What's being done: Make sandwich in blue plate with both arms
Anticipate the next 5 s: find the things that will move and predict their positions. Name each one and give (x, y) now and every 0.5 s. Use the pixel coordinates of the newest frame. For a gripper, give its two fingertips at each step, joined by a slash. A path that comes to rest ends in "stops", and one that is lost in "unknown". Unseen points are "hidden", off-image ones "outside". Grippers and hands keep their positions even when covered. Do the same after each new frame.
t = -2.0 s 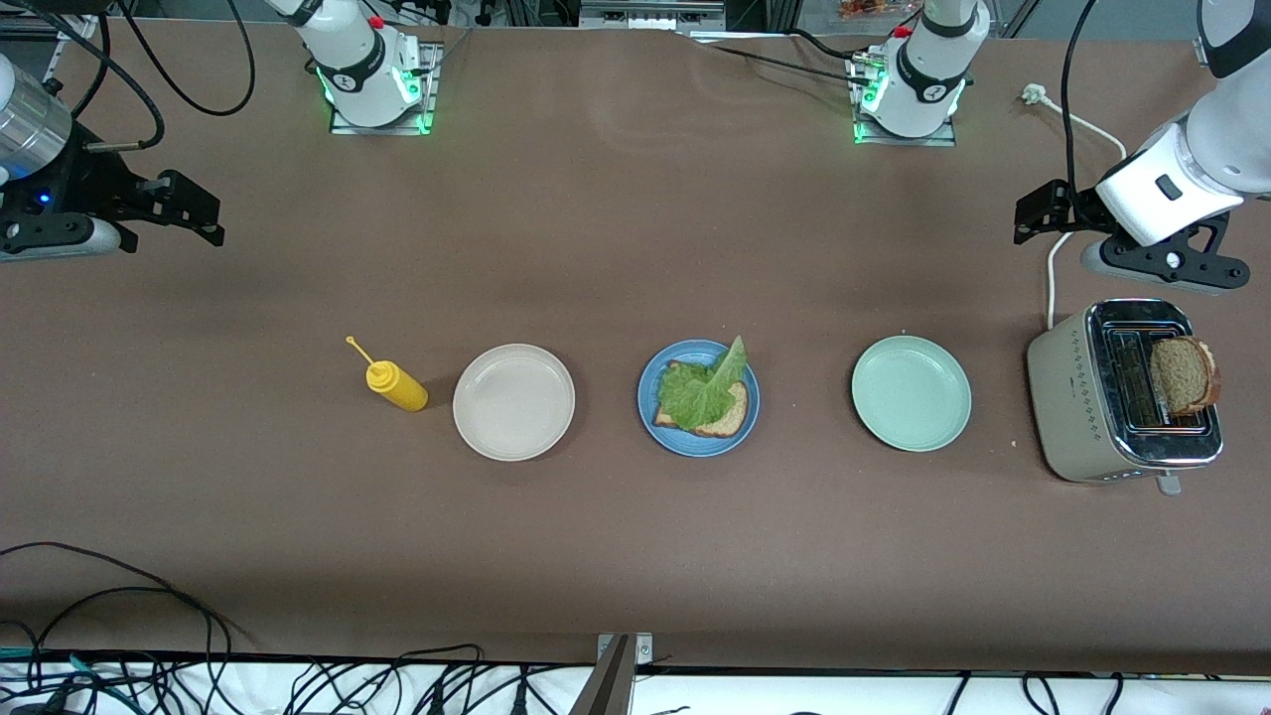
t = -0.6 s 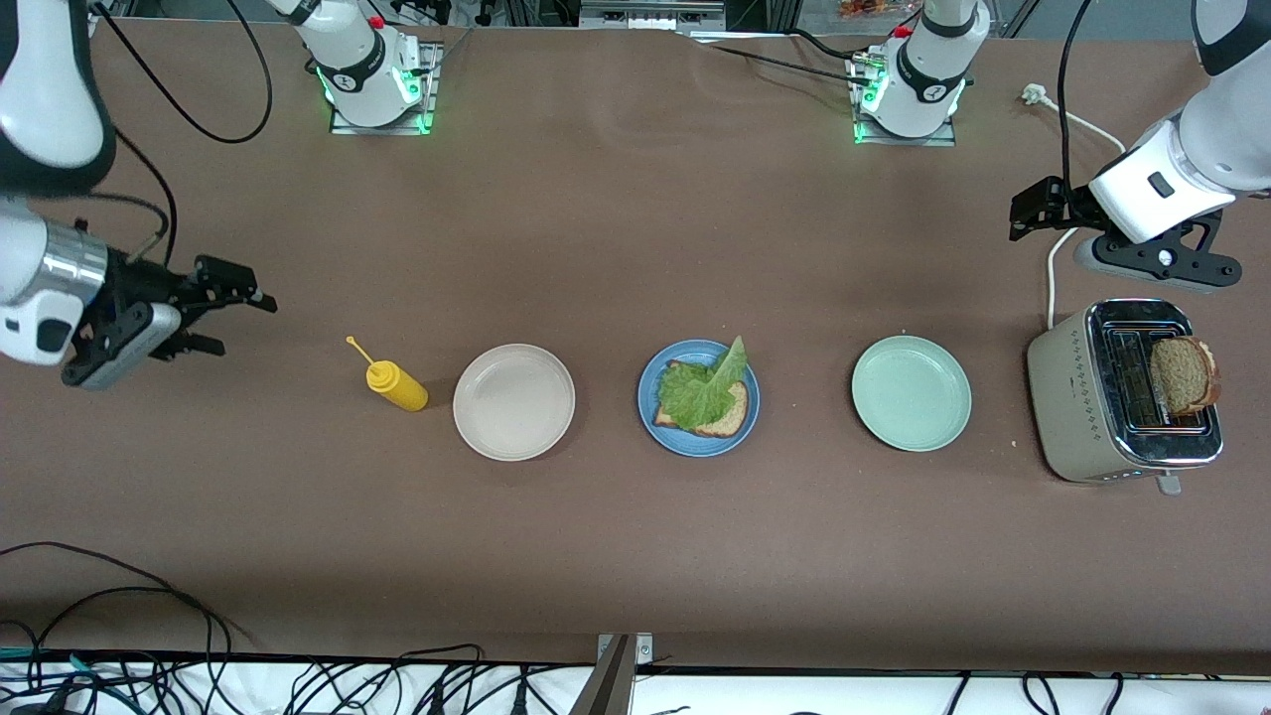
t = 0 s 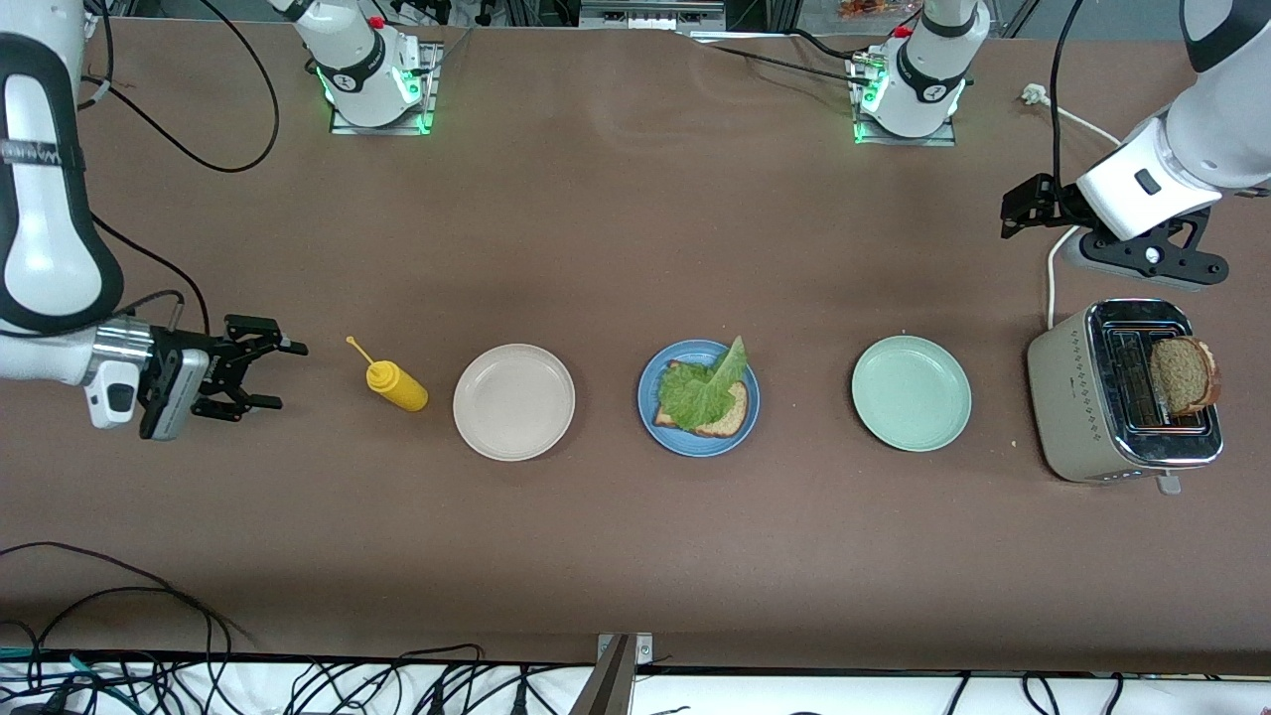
yellow mustard bottle: (395, 383) (395, 383) (395, 383) (395, 383) (395, 384) (398, 393) (408, 405) (445, 388) (509, 364) (556, 331) (600, 301)
robot's right gripper: (279, 401)/(304, 352) (316, 417)/(329, 365) (339, 423)/(348, 370) (382, 425)/(389, 373) (406, 421)/(411, 370) (421, 413)/(424, 389) (421, 415)/(424, 391) (439, 389)/(444, 370) (481, 364)/(489, 345) (527, 328)/(534, 310) (558, 307)/(564, 292)

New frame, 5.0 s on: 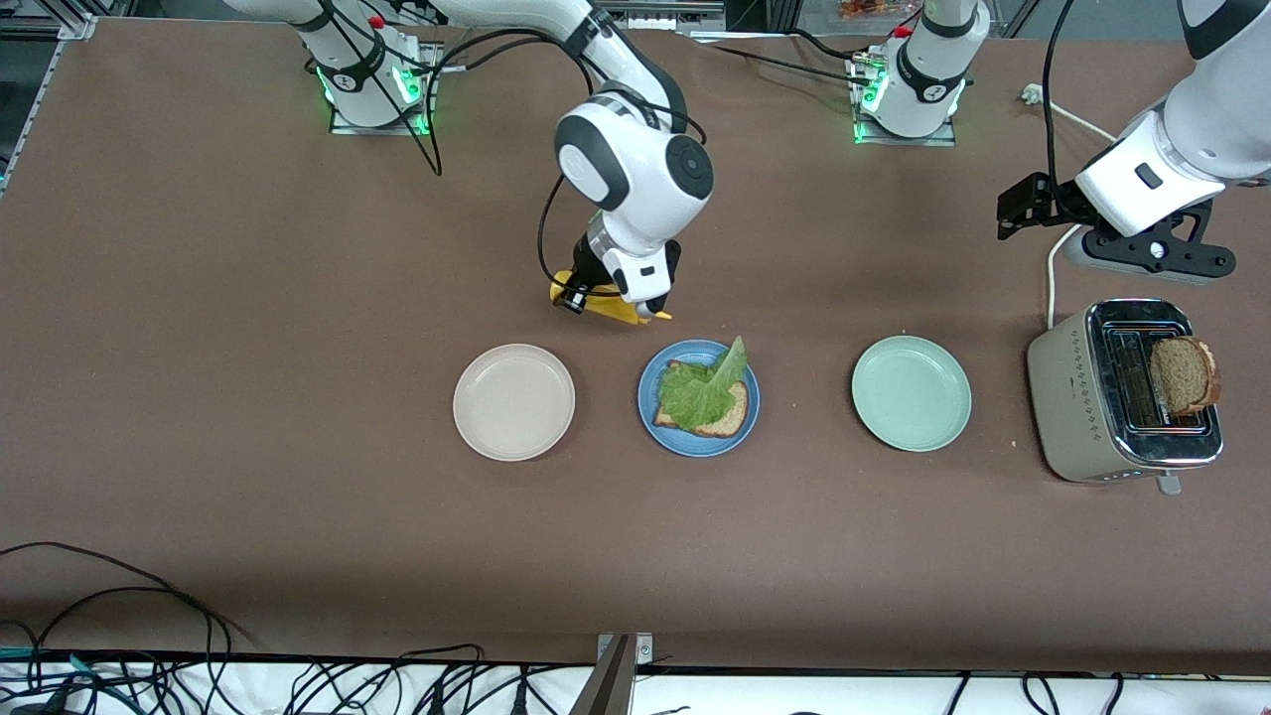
yellow mustard bottle: (600, 300) (605, 323) (606, 330) (606, 339) (576, 355) (521, 367) (463, 376) (416, 380) (390, 381) stops
robot's right gripper: (557, 307)/(564, 291) (562, 328)/(567, 314) (560, 336)/(565, 323) (565, 344)/(573, 330) (532, 354)/(543, 337) (491, 358)/(500, 339) (442, 382)/(447, 361) (426, 392)/(427, 372) (398, 398)/(396, 379) (417, 400)/(415, 382) (423, 404)/(421, 383)

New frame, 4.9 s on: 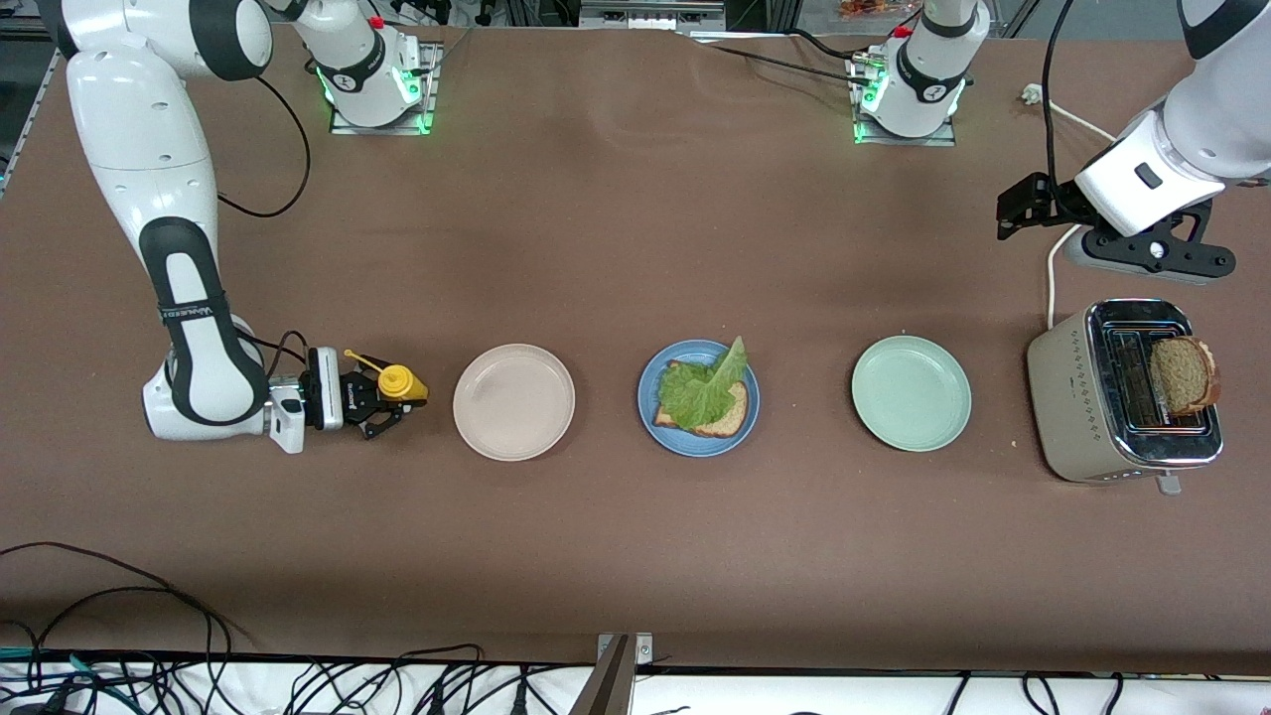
robot's right gripper: (423, 401)/(421, 385) (408, 420)/(403, 373) (362, 424)/(357, 374) (300, 427)/(300, 372) (265, 414)/(280, 355) (239, 386)/(278, 334) (229, 338)/(286, 297) (201, 284)/(265, 245) (179, 274)/(252, 246) (121, 282)/(203, 268) (113, 260)/(196, 253)

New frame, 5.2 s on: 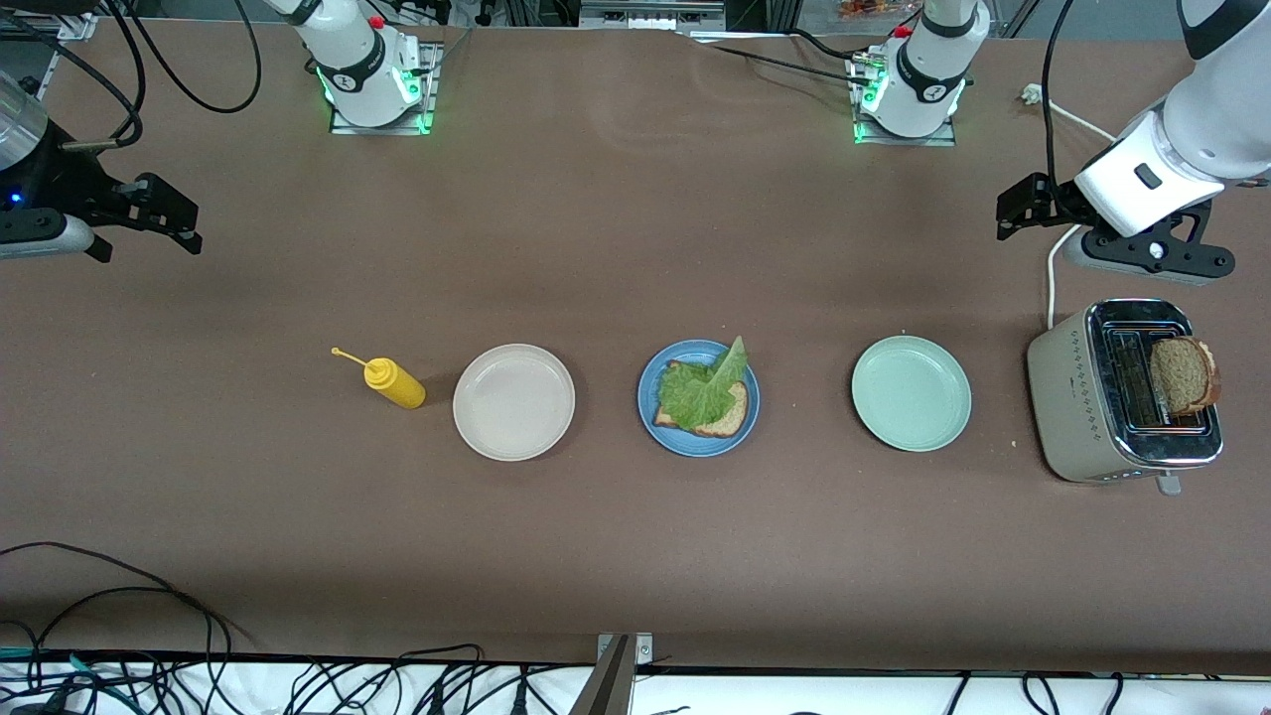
robot's left gripper: (1003, 232)/(1080, 245) (1003, 231)/(1080, 245) (1004, 232)/(1081, 245) (1063, 279)/(1137, 283) (1126, 322)/(1195, 330) (1171, 342)/(1237, 352) (1197, 362)/(1259, 373) (1196, 375)/(1253, 377) (1196, 377)/(1248, 375) (1189, 369)/(1221, 368) (1178, 365)/(1188, 364)

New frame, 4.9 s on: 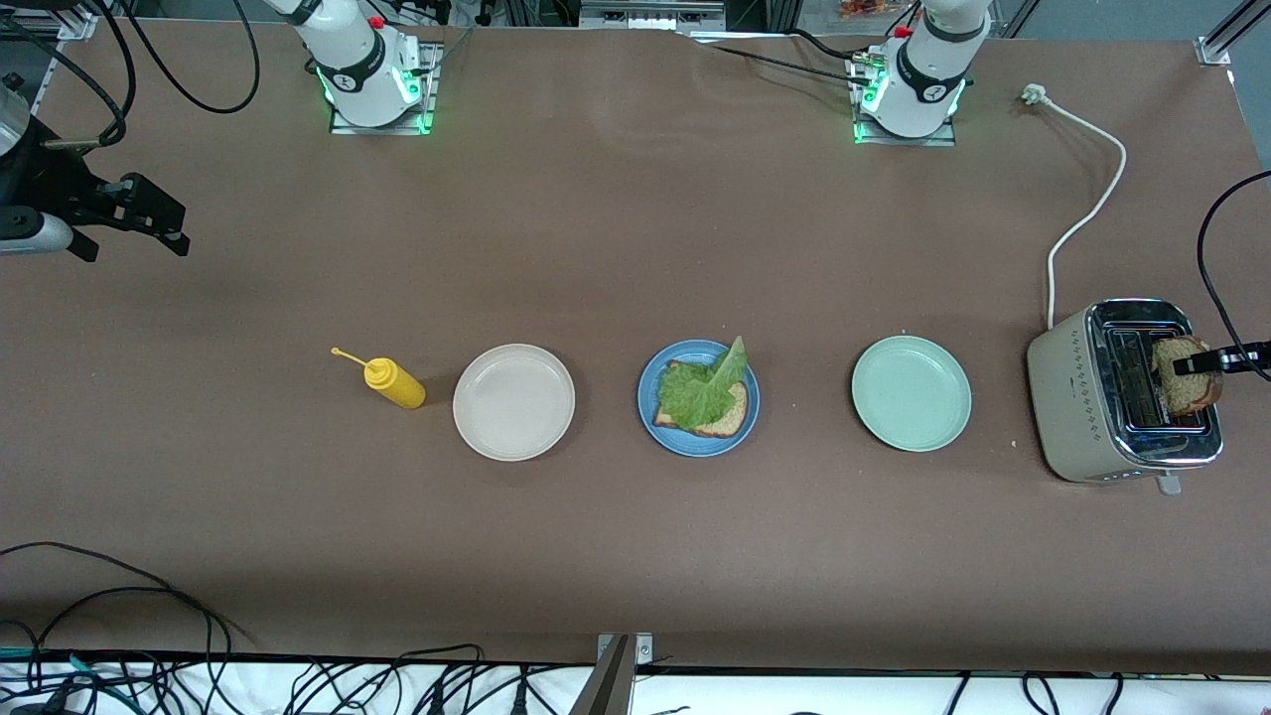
brown toast slice: (1176, 377) (1174, 373) (1189, 373) (1195, 357) (1153, 340) (946, 336) (774, 327) (699, 350) (684, 377) (687, 389) (689, 389)
robot's left gripper: (1176, 367)/(1195, 366) (1177, 361)/(1185, 360) (1196, 360)/(1202, 360) (1247, 325)/(1256, 326) (1165, 316)/(1175, 318) (968, 312)/(975, 316) (781, 308)/(786, 312) (716, 354)/(719, 357) (701, 368)/(705, 370) (715, 383)/(733, 393) (754, 389)/(789, 415)

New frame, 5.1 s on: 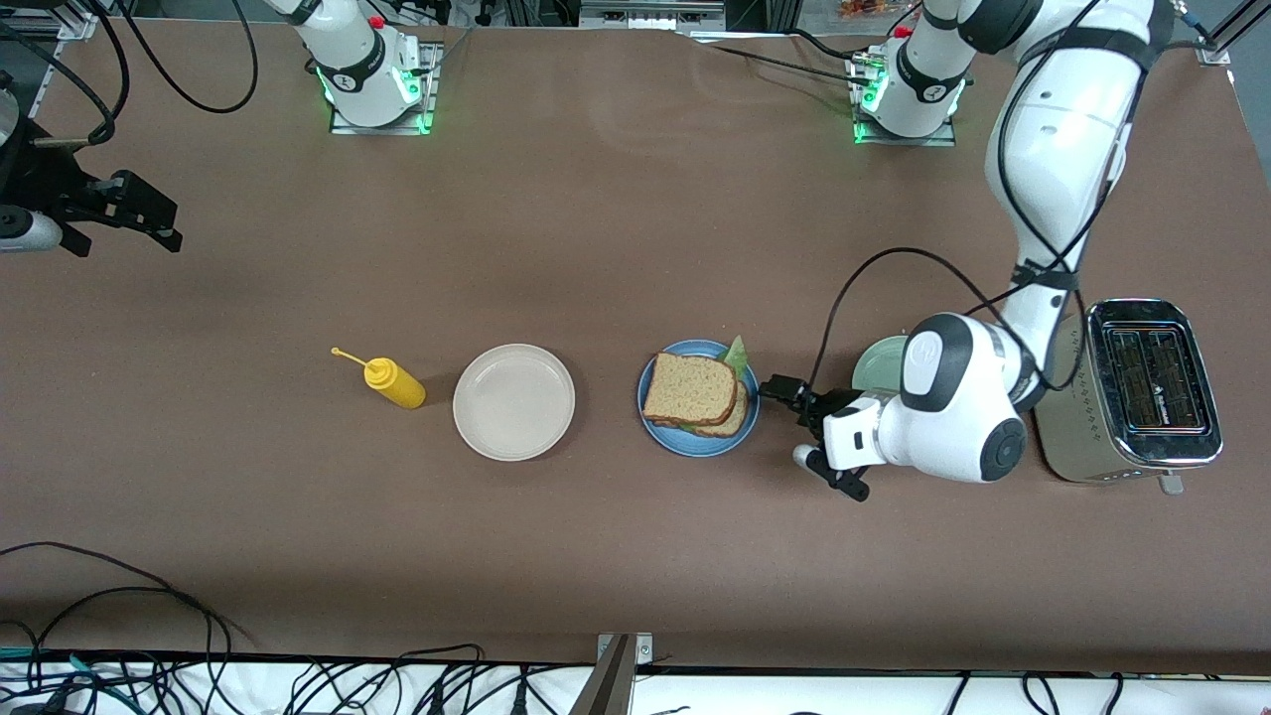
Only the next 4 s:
robot's left gripper: (763, 388)/(800, 415) (852, 351)/(895, 387) (927, 304)/(984, 347) (1050, 253)/(1128, 288) (1037, 256)/(1116, 279) (1024, 243)/(1103, 261) (1024, 243)/(1104, 260) (1069, 240)/(1154, 251) (1062, 241)/(1146, 247)

